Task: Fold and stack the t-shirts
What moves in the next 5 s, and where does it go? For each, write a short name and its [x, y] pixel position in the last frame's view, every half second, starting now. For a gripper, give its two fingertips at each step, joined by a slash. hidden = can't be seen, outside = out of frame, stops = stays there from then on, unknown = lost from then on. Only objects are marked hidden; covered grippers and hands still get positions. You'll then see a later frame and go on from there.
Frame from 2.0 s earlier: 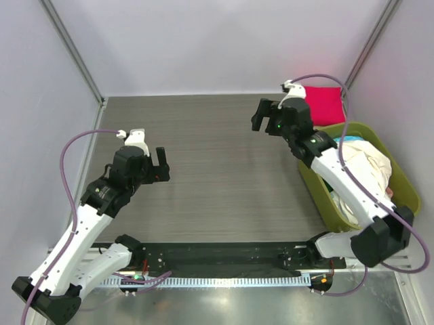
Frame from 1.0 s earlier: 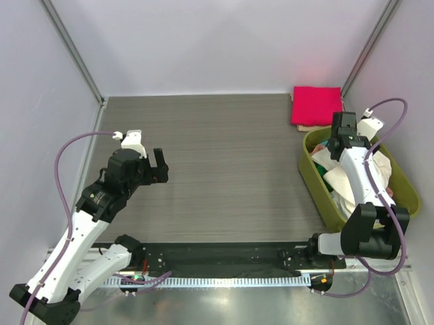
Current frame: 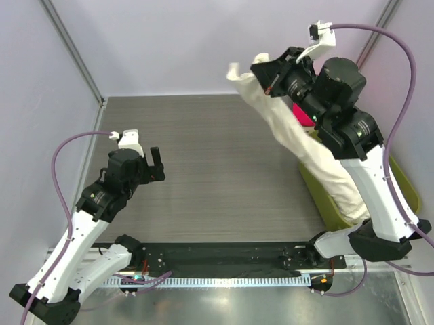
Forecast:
cream t-shirt: [312, 152] [293, 180] [288, 188] [260, 181] [215, 170] [211, 169] [209, 169] [209, 169] [209, 169] [222, 172] [221, 192]
robot's left gripper: [135, 167]/[162, 165] [128, 167]/[156, 163] [128, 167]/[156, 164] [128, 167]/[155, 164] [124, 168]/[151, 163] [122, 168]/[149, 163] [124, 168]/[151, 164] [125, 168]/[152, 164] [129, 166]/[155, 160] [116, 147]/[139, 131] [143, 157]/[164, 144]
robot's right gripper: [256, 65]/[256, 65] [208, 123]/[229, 119] [235, 162]/[259, 160] [245, 190]/[248, 189] [169, 151]/[170, 151] [194, 158]/[214, 158] [220, 142]/[240, 143] [226, 149]/[240, 148] [231, 146]/[231, 146] [239, 126]/[239, 126] [244, 154]/[244, 154]

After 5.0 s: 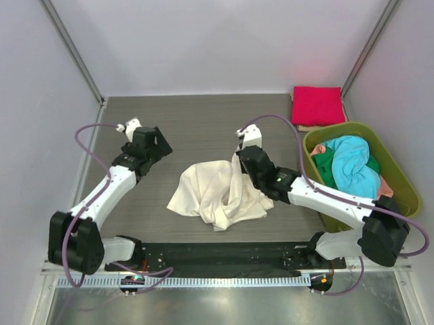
cream t-shirt: [221, 194] [221, 193] [221, 194] [224, 194] [221, 185] [217, 176] [212, 167] stops
robot's left gripper: [146, 158]/[166, 146] [174, 166]/[193, 160] [203, 164]/[222, 164] [222, 169]/[222, 169] [183, 104]/[183, 104] [132, 179]/[156, 167] [147, 183]/[165, 174] [154, 198]/[170, 190] [156, 199]/[173, 192] [156, 201]/[173, 193] [160, 199]/[172, 192]
robot's right gripper: [245, 154]/[245, 154] [248, 153]/[249, 153] [252, 156]/[252, 156] [259, 156]/[259, 156] [269, 111]/[269, 111] [270, 118]/[270, 118] [263, 134]/[263, 134] [261, 138]/[261, 138] stops

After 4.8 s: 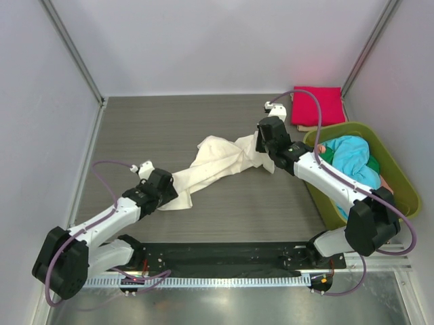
robot's left gripper: [159, 199]/[173, 192] [161, 197]/[170, 192] [162, 192]/[167, 190] [164, 196]/[170, 193] [166, 193]/[167, 193] [162, 191]/[170, 187] [165, 197]/[170, 195] [167, 190]/[167, 190] [165, 184]/[165, 184] [163, 177]/[163, 177] [133, 143]/[133, 143]
robot's right gripper: [260, 140]/[260, 140] [260, 141]/[260, 141] [260, 143]/[260, 143] [260, 143]/[260, 143] [260, 143]/[260, 143] [260, 144]/[260, 144] [260, 146]/[260, 146] [260, 146]/[260, 146] [260, 147]/[260, 147] [261, 145]/[261, 145] [281, 118]/[281, 118]

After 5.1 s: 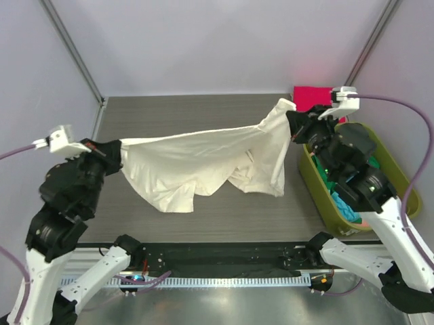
cream t-shirt: [207, 161] [207, 152] [202, 168] [204, 172] [204, 171] [201, 167] [200, 162] stops
robot's left gripper: [119, 139]/[120, 139] [72, 112]/[72, 112] [126, 99]/[137, 94] [130, 143]/[149, 131] [144, 173]/[160, 160] [137, 145]/[150, 132] [137, 117]/[151, 104] [123, 153]/[141, 137] [132, 190]/[148, 175] [135, 191]/[150, 175] [136, 195]/[152, 181]
robot's right gripper: [289, 111]/[289, 111] [324, 75]/[324, 75] [253, 87]/[271, 88] [246, 109]/[265, 111] [239, 134]/[256, 136] [247, 122]/[263, 128] [240, 103]/[255, 109] [239, 126]/[259, 130] [231, 224]/[249, 223] [236, 224]/[251, 224] [246, 217]/[246, 217]

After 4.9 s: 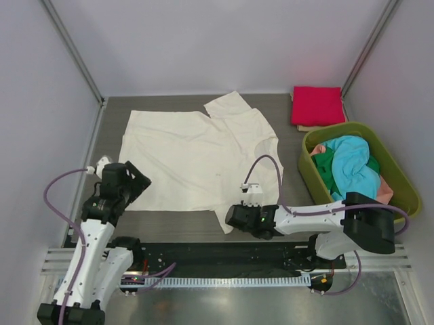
cream t-shirt: [200, 162] [200, 156] [202, 152] [203, 153] [203, 153] [204, 156] [205, 156] [206, 152] stops
robot's left gripper: [133, 194]/[148, 179] [136, 209]/[155, 195] [135, 220]/[148, 206] [141, 212]/[149, 203] [143, 193]/[143, 193] [128, 190]/[129, 190] [125, 183]/[125, 183] [121, 168]/[121, 168] [122, 170]/[133, 153] [125, 193]/[136, 173] [131, 202]/[141, 184]
robot's right gripper: [244, 220]/[244, 220] [265, 191]/[265, 191] [284, 179]/[284, 179] [281, 180]/[282, 180] [278, 182]/[278, 182] [274, 193]/[274, 193] [271, 179]/[271, 179] [260, 143]/[260, 143] [247, 123]/[261, 126] [265, 158]/[282, 165] [263, 170]/[277, 176]

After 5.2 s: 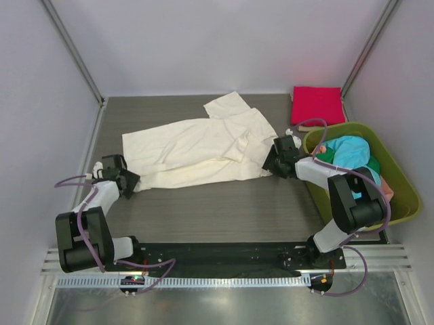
cream t-shirt: [207, 149] [201, 147] [197, 155] [200, 164] [200, 164] [200, 165] [202, 167] stops
robot's left gripper: [133, 191]/[138, 181] [131, 183]/[131, 183] [111, 194]/[113, 187] [108, 190]/[118, 169] [119, 178]/[139, 164] [118, 177]/[138, 163] [118, 177]/[138, 163] [119, 177]/[139, 163] [120, 177]/[140, 164] [120, 177]/[140, 164] [113, 153]/[130, 141]
robot's right gripper: [265, 167]/[275, 172] [270, 170]/[270, 170] [267, 185]/[267, 185] [248, 172]/[266, 177] [225, 98]/[242, 101] [222, 114]/[236, 115] [240, 137]/[254, 140] [249, 108]/[265, 112] [252, 123]/[267, 126] [254, 125]/[255, 125] [252, 124]/[252, 124]

